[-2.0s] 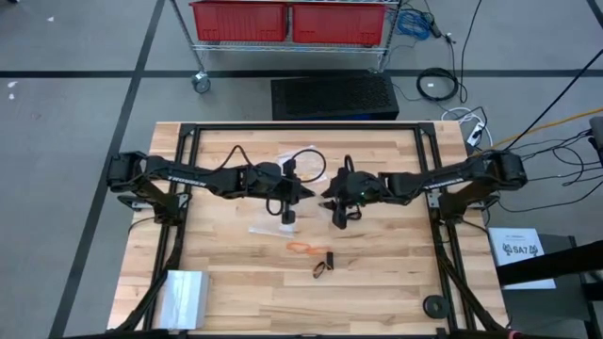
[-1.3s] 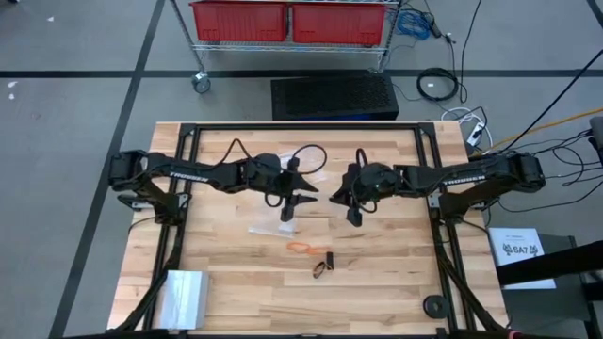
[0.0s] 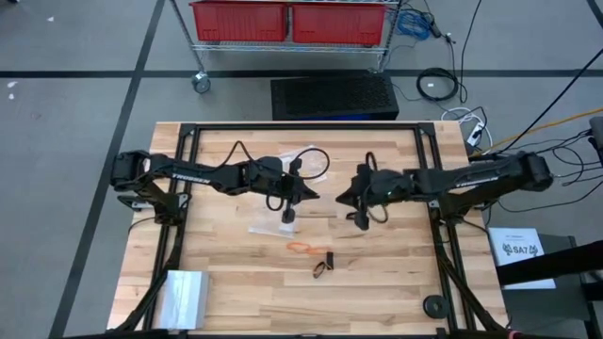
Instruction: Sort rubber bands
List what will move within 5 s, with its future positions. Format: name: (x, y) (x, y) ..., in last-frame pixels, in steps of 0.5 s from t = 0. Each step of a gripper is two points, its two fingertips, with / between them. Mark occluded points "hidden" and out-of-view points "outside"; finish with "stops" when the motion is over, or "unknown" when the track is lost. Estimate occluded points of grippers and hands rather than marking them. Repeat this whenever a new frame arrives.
black rubber band: (353, 216) hidden hidden (353, 216) (353, 216) (353, 216) (353, 216) (353, 216) hidden hidden (334, 201)
robot's right gripper: (337, 199)/(337, 199) (334, 195)/(334, 195) (327, 199)/(327, 199) (321, 199)/(321, 199) (312, 198)/(315, 190) (314, 192)/(314, 192) (316, 205)/(319, 196) (337, 202)/(339, 187) (354, 225)/(355, 210) (354, 224)/(354, 219) (339, 206)/(339, 206)

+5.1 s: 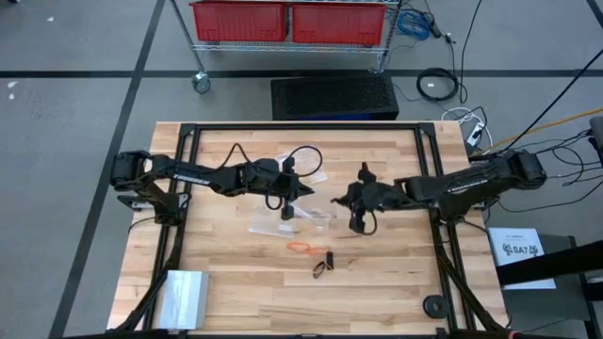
clear plastic zip bag: (316, 209) (315, 207) (316, 203) (317, 202) (319, 201) (325, 197) (329, 194) stops
black rubber band: (334, 201) (328, 198) (323, 196) (323, 191) (321, 192) (329, 193) (328, 192) (327, 198) stops
wide black rubber band: (330, 260) (330, 260) (330, 260) (330, 260) (330, 260) (330, 260) (330, 260) (330, 260) (330, 258) (333, 228) (336, 205)
robot's right gripper: (338, 202)/(338, 202) (332, 200)/(332, 200) (325, 202)/(326, 199) (327, 191)/(327, 190) (322, 195)/(323, 190) (337, 201)/(338, 190) (341, 239)/(341, 230) (330, 255)/(332, 246) (331, 260)/(331, 260) (340, 217)/(340, 217) (346, 190)/(346, 190)

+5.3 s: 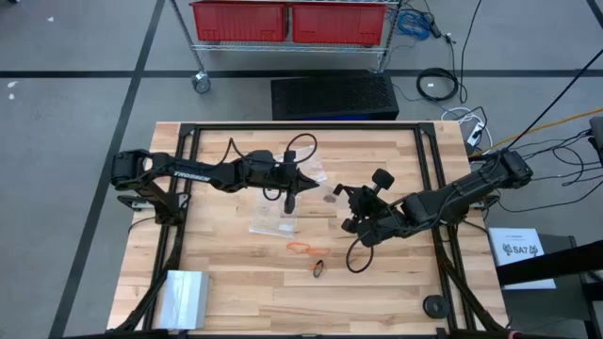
wide black rubber band: (338, 189) (330, 194) (327, 193) (325, 192) (324, 190) (327, 190) (330, 191) (332, 191) (332, 192) (332, 197) (329, 196)
robot's right gripper: (346, 187)/(346, 187) (337, 195)/(337, 195) (334, 194)/(334, 194) (330, 194)/(330, 194) (325, 190)/(326, 187) (329, 193)/(332, 187) (353, 216)/(356, 210) (344, 212)/(351, 202) (345, 202)/(346, 201) (349, 183)/(349, 183) (347, 189)/(347, 189)

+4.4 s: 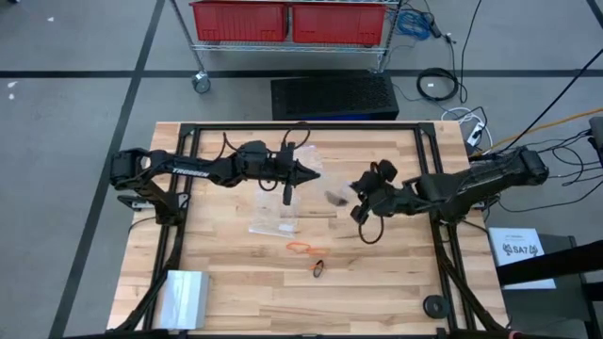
wide black rubber band: (333, 197) (330, 196) (326, 195) (322, 193) stops
black rubber band: (318, 269) (318, 269) (318, 269) (318, 269) (318, 269) (318, 269) (318, 269) (318, 269) (313, 267) (315, 243) (331, 201)
orange rubber band: (317, 266) (317, 266) (317, 266) (317, 266) (317, 266) (317, 256) (318, 246) hidden hidden hidden (330, 247)
robot's right gripper: (349, 185)/(349, 185) (346, 187)/(346, 187) (351, 217)/(353, 210) (338, 265)/(340, 256) (324, 277)/(328, 264) (323, 265)/(323, 264) (325, 255)/(327, 247) (323, 272)/(320, 257) (321, 270)/(318, 262) (322, 238)/(322, 238) (340, 199)/(340, 199)

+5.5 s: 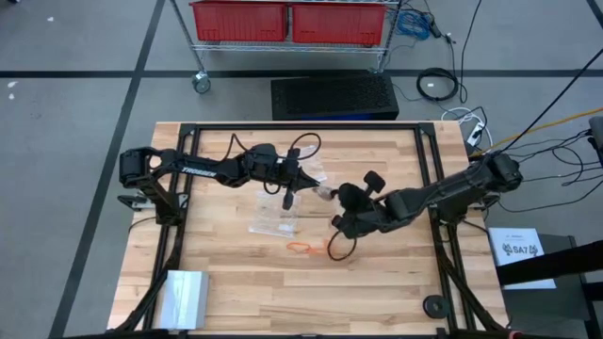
clear plastic zip bag: (329, 194) (329, 195) (329, 196) (329, 198) (333, 197) (338, 196) (339, 196) (337, 196) (335, 196) (336, 181) (336, 179)
black rubber band: (324, 194) (325, 196) (327, 198) (328, 201) hidden hidden hidden hidden (326, 201) (333, 186) (331, 185)
wide black rubber band: (318, 191) (318, 193) (318, 195) (318, 197) hidden hidden hidden hidden (321, 193) (332, 183) (335, 185)
robot's left gripper: (319, 184)/(319, 184) (319, 184)/(319, 184) (319, 185)/(319, 185) (318, 184)/(318, 184) (317, 167)/(317, 167) (334, 192)/(334, 193) (347, 186)/(346, 195) (332, 175)/(328, 181) (326, 160)/(323, 165) (327, 163)/(324, 169) (333, 169)/(329, 176)
robot's right gripper: (340, 192)/(340, 192) (338, 194)/(338, 194) (330, 195)/(334, 189) (350, 193)/(352, 190) (368, 215)/(368, 215) (369, 215)/(369, 215) (368, 210)/(369, 210) (359, 196)/(370, 197) (356, 188)/(357, 187) (344, 174)/(344, 174) (346, 174)/(346, 174)

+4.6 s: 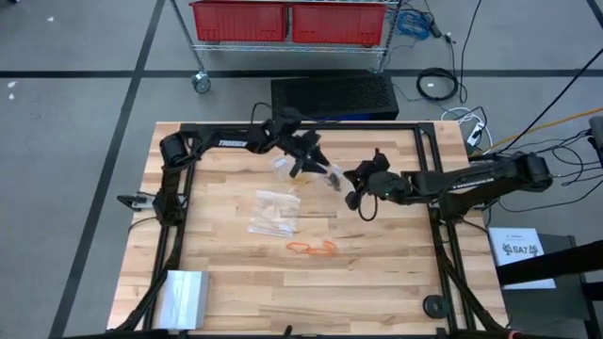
robot's left gripper: (328, 166)/(325, 172) (333, 169)/(330, 176) (332, 172)/(332, 172) (333, 174)/(333, 174) (334, 175)/(334, 175) (334, 172)/(334, 172) (334, 168)/(334, 168) (334, 167)/(334, 167) (334, 167)/(334, 167) (341, 169)/(340, 174) (328, 152)/(328, 158)
robot's right gripper: (344, 173)/(344, 173) (346, 174)/(346, 174) (344, 177)/(345, 177) (337, 177)/(340, 169) (336, 172)/(336, 171) (340, 174)/(340, 173) (350, 179)/(350, 179) (363, 192)/(364, 192) (371, 194)/(372, 193) (369, 193)/(373, 185) (348, 180)/(349, 180)

